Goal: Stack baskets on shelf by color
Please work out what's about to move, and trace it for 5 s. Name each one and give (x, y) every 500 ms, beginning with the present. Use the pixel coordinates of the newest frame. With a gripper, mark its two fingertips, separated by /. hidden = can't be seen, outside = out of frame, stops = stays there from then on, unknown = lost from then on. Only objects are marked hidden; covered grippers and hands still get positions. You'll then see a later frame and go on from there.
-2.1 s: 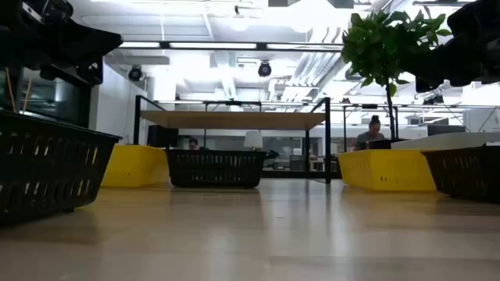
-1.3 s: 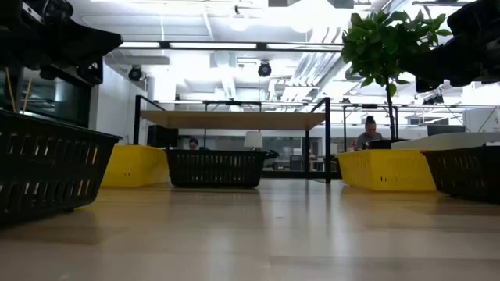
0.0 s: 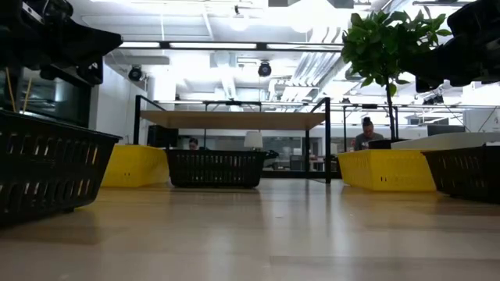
robot's right gripper: (398, 65)/(398, 65) (398, 65)/(398, 65) (398, 65)/(398, 65) (397, 51)/(397, 51) outside (381, 31)/(373, 51) outside outside outside outside outside

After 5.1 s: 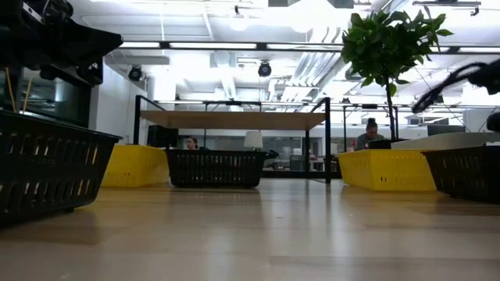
black slotted basket: (478, 174) (480, 173) (478, 164) (332, 53) (234, 65) (221, 98) (222, 123) (227, 138) (226, 154) (227, 157) (226, 160)
robot's right gripper: outside outside outside (348, 53)/(348, 53) (263, 76)/(263, 76) (245, 111)/(245, 111) (254, 126)/(254, 126) (259, 131)/(259, 131) (252, 128)/(257, 130) (256, 110)/(270, 117) (276, 129)/(282, 130)

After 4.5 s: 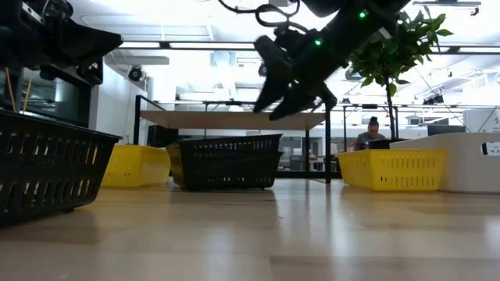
robot's left gripper: (122, 40)/(122, 40) (122, 40)/(122, 40) (122, 40)/(122, 40) (122, 40)/(122, 40) (122, 40)/(122, 40) (122, 39)/(122, 39) (122, 30)/(122, 30) (143, 3)/outside (177, 44)/(161, 11) (125, 80)/(84, 54) (100, 158)/(57, 155)
robot's right gripper: (256, 110)/(270, 117) (276, 129)/(282, 130) (273, 125)/(273, 126) (272, 130)/(272, 130) (290, 90)/(290, 90) (351, 107)/(351, 107) (346, 47)/(346, 47) (338, 64)/(338, 64) (338, 58)/(338, 58) (339, 55)/(339, 55) (339, 61)/(339, 61)

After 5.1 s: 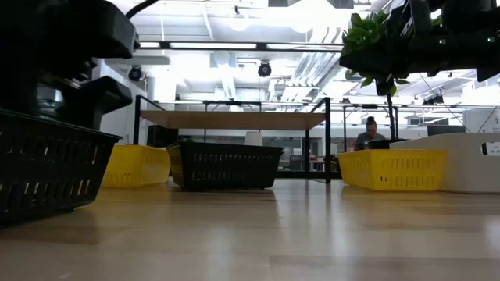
black slotted basket: (37, 167) (51, 155) (104, 130) (182, 96) (229, 83) (227, 91) (226, 97) (223, 101) (221, 103) (223, 111) (225, 126)
robot's left gripper: (92, 162)/(45, 157) (70, 159)/(67, 158) (210, 36)/(210, 36) (175, 94)/(175, 94) (192, 107)/(192, 107) (188, 114)/(188, 114) (188, 118)/(188, 118) (185, 122)/(185, 122) (181, 120)/(181, 120) (181, 123)/(182, 121) (176, 125)/(186, 115)
robot's right gripper: (339, 61)/(339, 61) (339, 62)/(339, 62) (339, 65)/(339, 65) (338, 70)/(338, 70) (337, 69)/(337, 70) (337, 71)/(337, 71) stops

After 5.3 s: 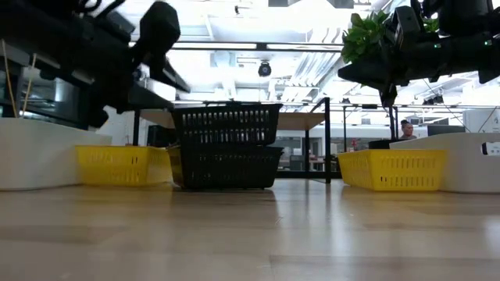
black slotted basket: (226, 126) (226, 126) (226, 126) (226, 128) (226, 130) (226, 138) (226, 145) (226, 145) (226, 145) (226, 157) (226, 158)
robot's left gripper: (175, 102)/(189, 89) (179, 31)/(188, 20) (202, 24)/(202, 23) (203, 24)/(203, 24) (203, 24)/(203, 24) (203, 25)/(203, 25) (217, 65)/(217, 65) (233, 43)/(233, 43) (246, 101)/(246, 101) (232, 121)/(232, 122) (232, 124)/(232, 124)
robot's right gripper: (337, 74)/(337, 74) (338, 71)/(338, 71) (315, 79)/(315, 79) (278, 109)/(278, 109) (277, 116)/(277, 116) (285, 122)/(285, 122) (314, 92)/(314, 92) (356, 49)/(356, 49) (356, 48)/(356, 48) (357, 53)/(357, 53) (357, 54)/(357, 54)

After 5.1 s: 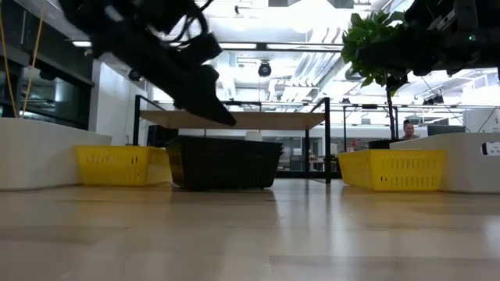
black slotted basket: (226, 164) (231, 164) (236, 164) (241, 165) (244, 165) (248, 165) stops
black slotted basket: (225, 169) (230, 170) (236, 170) (241, 170) (244, 170) (248, 171) stops
black slotted basket: (226, 158) (231, 159) (236, 159) (241, 159) (244, 160) (248, 160) stops
yellow slotted basket: (127, 165) (127, 165) (127, 165) (127, 165) (127, 165) (127, 165) (127, 165) (127, 165) (127, 165) (136, 159) (152, 148)
robot's left gripper: (234, 124)/(234, 124) (250, 143)/(250, 143) (266, 160)/(266, 160) (288, 153)/(288, 153) (301, 142)/(301, 142) (286, 101)/(286, 101) (231, 26)/(231, 26) (187, 97)/(189, 96) (168, 137)/(181, 134) (161, 156)/(177, 157) (170, 151)/(171, 151)

